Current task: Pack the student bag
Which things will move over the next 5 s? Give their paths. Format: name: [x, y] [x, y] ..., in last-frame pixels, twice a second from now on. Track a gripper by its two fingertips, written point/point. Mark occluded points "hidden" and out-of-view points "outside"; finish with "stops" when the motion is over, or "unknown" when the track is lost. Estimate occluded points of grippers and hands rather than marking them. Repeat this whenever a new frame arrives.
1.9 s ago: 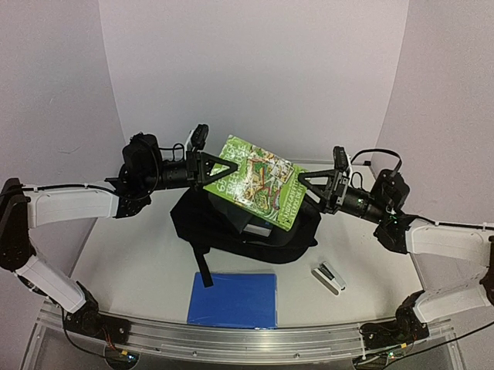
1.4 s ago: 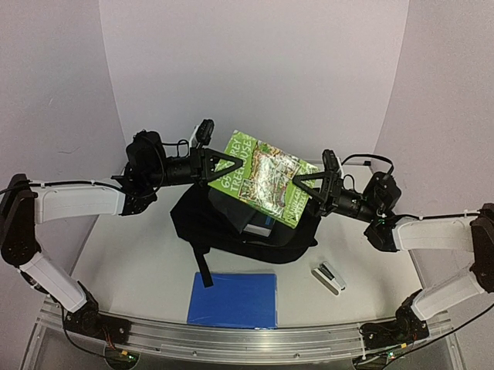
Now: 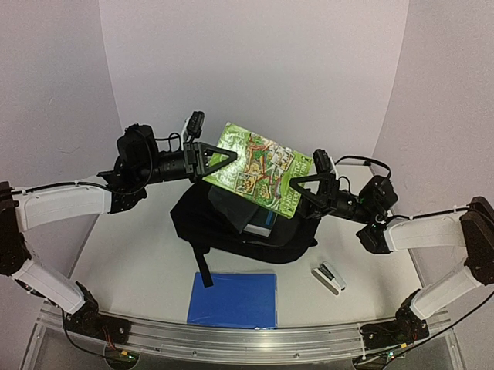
green paperback book: [258, 170] [259, 172] [260, 174] [279, 172] [298, 170] [303, 183] [303, 195] [303, 201] [297, 205] [283, 210] [268, 208]
black backpack: [245, 217] [245, 217] [245, 217] [245, 217] [245, 217] [245, 217] [245, 217] [245, 214] [241, 211] [237, 211] [231, 209]
dark blue book: [249, 211] [249, 211] [249, 211] [249, 211] [249, 211] [249, 211] [249, 211] [247, 211] [242, 211] [236, 214] [228, 211]
robot's left gripper: [235, 158]/[235, 155] [234, 159]/[235, 157] [237, 163]/[238, 161] [227, 175]/[236, 164] [188, 190]/[207, 173] [199, 207]/[216, 193] [209, 205]/[221, 193] [221, 188]/[221, 188] [224, 174]/[224, 173] stops
robot's right gripper: [291, 182]/[280, 193] [296, 173]/[285, 183] [288, 177]/[284, 183] [284, 181]/[283, 185] [313, 167]/[316, 171] [320, 179]/[323, 184] [321, 191]/[324, 196] [321, 197]/[323, 203] [316, 201]/[318, 207] [302, 209]/[304, 214] [286, 209]/[288, 215]

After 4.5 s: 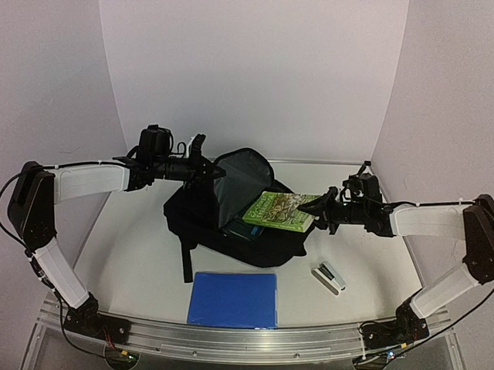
green paperback book: [282, 210] [268, 208] [266, 207] [240, 199] [233, 207] [241, 207] [233, 205] [225, 203] [217, 201] hidden hidden
dark blue book: [235, 214] [228, 211] [228, 208] [228, 210] [228, 212] [228, 212] [227, 212] [226, 213] [225, 214] hidden hidden
robot's left gripper: [224, 174]/[224, 173] [226, 171]/[226, 171] [229, 167]/[229, 167] [236, 174]/[236, 174] [238, 180]/[238, 180] [234, 180]/[235, 180] [234, 180]/[234, 180] [234, 181]/[234, 181] [232, 183]/[232, 183] [241, 201]/[241, 200] [249, 233]/[262, 234]
robot's right gripper: [300, 209]/[302, 215] [286, 209]/[288, 215] [283, 209]/[285, 215] [252, 198]/[253, 204] [247, 196]/[255, 209] [262, 189]/[274, 203] [265, 213]/[272, 220] [253, 211]/[257, 215] [239, 205]/[243, 209] [291, 186]/[305, 202] [314, 181]/[332, 197]

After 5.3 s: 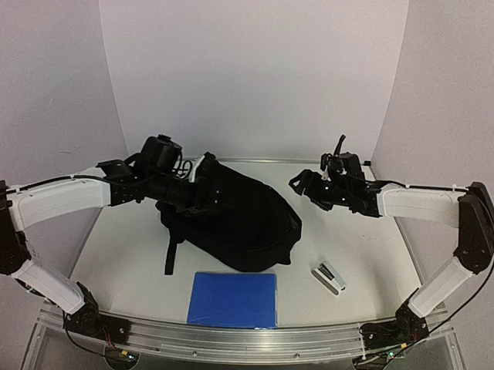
black backpack: [232, 217] [232, 217] [232, 217] [233, 215] [233, 209] [233, 202] stops
robot's left gripper: [217, 210]/[236, 205] [174, 228]/[195, 214] [184, 230]/[193, 224] [192, 217]/[192, 217] [187, 191]/[194, 187] [179, 192]/[191, 181] [180, 196]/[192, 184] [185, 202]/[193, 194] stops
robot's right gripper: [292, 183]/[309, 194] [286, 205]/[300, 210] [289, 217]/[297, 220] [294, 227]/[294, 227] [294, 208]/[303, 212] [273, 186]/[286, 188] [268, 186]/[278, 186] [269, 184]/[274, 184] [278, 183]/[278, 183] [277, 178]/[279, 179] [268, 187]/[280, 184]

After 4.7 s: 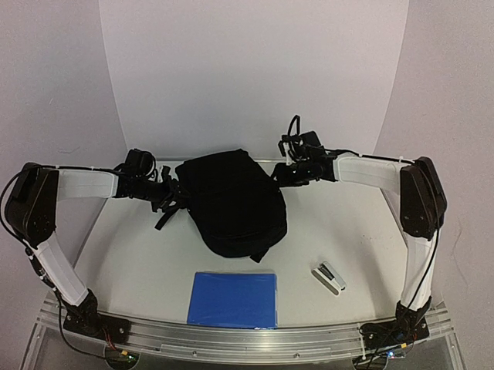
black backpack: [233, 201] [233, 201] [233, 201] [233, 201] [233, 201] [232, 202] [230, 205] [228, 208] [225, 210] [222, 212] [222, 212]
robot's left gripper: [184, 204]/[191, 197] [184, 204]/[191, 196] [184, 205]/[191, 199] [186, 205]/[190, 201] [186, 205]/[189, 201] [185, 203]/[188, 200] [183, 201]/[186, 199] [174, 205]/[184, 199] [193, 194]/[211, 187] [243, 223]/[256, 213] [259, 235]/[270, 225]
robot's right gripper: [272, 180]/[281, 179] [267, 188]/[278, 183] [267, 194]/[276, 189] [273, 191]/[273, 191] [278, 179]/[278, 179] [278, 198]/[278, 198] [281, 204]/[281, 204] [281, 218]/[281, 218] [272, 233]/[272, 233] [265, 235]/[265, 235] [266, 234]/[266, 234]

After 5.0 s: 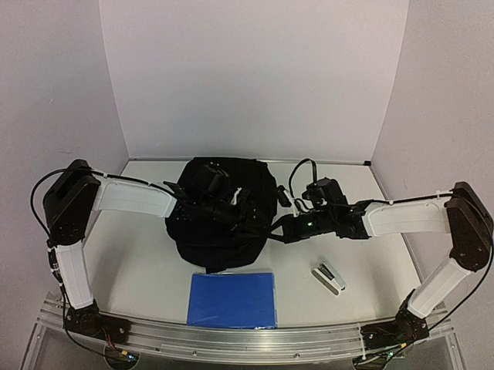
black backpack: [222, 212] [222, 212] [222, 212] [222, 212] [222, 212] [223, 210] [226, 210] [229, 209] stops
robot's left gripper: [258, 234]/[269, 224] [266, 234]/[272, 228] [268, 232]/[269, 232] [268, 233]/[268, 233] [266, 235]/[266, 234] [258, 239]/[258, 238] [247, 242]/[248, 242] [253, 238]/[254, 238] [268, 232]/[274, 229] [246, 218]/[264, 214] [224, 228]/[245, 236]
robot's right gripper: [266, 234]/[266, 234] [266, 236]/[266, 236] [261, 229]/[275, 228] [271, 214]/[284, 220] [265, 222]/[270, 224] [269, 218]/[269, 218] [276, 208]/[276, 209] [275, 201]/[285, 207] [291, 210]/[305, 216] [276, 223]/[290, 228] [271, 230]/[283, 235]

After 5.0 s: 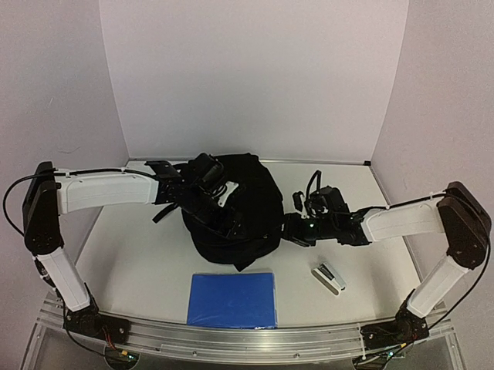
robot's left gripper: [224, 228]/[245, 236] [228, 236]/[239, 246] [234, 236]/[234, 236] [237, 226]/[237, 227] [237, 226]/[238, 227] [237, 226]/[238, 227] [232, 217]/[233, 217] [222, 185]/[223, 185] [211, 159]/[211, 159] [195, 160]/[211, 155] [150, 156]/[172, 144]
robot's right gripper: [271, 230]/[283, 235] [272, 230]/[278, 233] [274, 224]/[279, 227] [277, 221]/[277, 221] [289, 204]/[289, 204] [293, 192]/[293, 192] [287, 176]/[287, 176] [279, 168]/[286, 171] [289, 180]/[301, 187] [275, 232]/[287, 237] [268, 262]/[281, 265]

